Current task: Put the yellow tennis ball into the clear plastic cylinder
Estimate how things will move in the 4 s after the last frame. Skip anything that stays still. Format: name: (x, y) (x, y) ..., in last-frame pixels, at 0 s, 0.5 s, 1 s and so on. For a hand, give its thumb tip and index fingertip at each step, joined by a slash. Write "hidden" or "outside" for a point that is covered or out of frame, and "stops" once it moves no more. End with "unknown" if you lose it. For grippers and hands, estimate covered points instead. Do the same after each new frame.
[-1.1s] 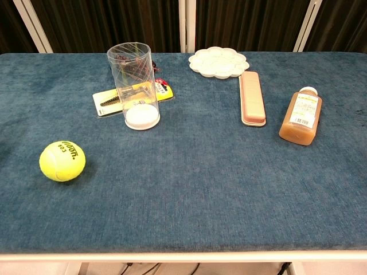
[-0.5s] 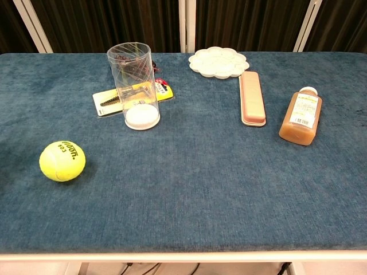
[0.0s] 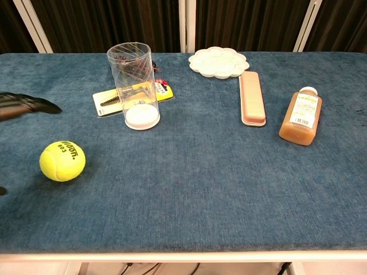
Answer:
yellow tennis ball: (63, 161) (63, 161) (45, 169) (29, 107) (64, 7) (124, 19) (122, 30) (131, 92) (138, 105)
clear plastic cylinder: (136, 87) (136, 87) (136, 87) (136, 87) (136, 87) (136, 87) (136, 87) (127, 87) (135, 86)
five-fingered robot hand: (4, 191)/(60, 111) (46, 201)/(98, 132) (54, 193)/(72, 166) (49, 131)/(57, 103) (87, 25)/(87, 4) (145, 35)/(143, 16) (139, 42)/(139, 25) (116, 33)/(121, 5) outside

